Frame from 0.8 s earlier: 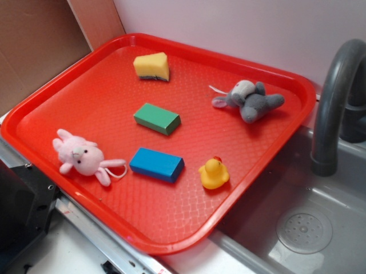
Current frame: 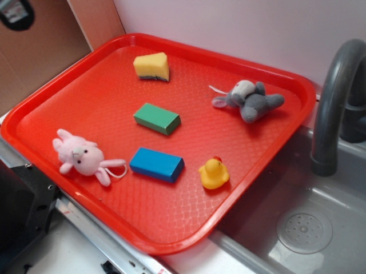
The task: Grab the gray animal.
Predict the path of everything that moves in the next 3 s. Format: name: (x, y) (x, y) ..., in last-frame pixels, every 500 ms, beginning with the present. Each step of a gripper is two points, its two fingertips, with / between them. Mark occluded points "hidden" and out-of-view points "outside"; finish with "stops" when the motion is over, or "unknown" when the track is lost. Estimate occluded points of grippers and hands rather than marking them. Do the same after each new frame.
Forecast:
gray plush animal: (252, 101) (252, 101) (252, 101) (252, 101) (256, 99) (237, 97) (161, 32)
robot's right gripper: outside/(25, 15) outside/(131, 18) (217, 27)/(203, 65) (237, 69)/(219, 104) (258, 87)/(242, 118) (244, 98)/(235, 120) (152, 26)/(160, 47)

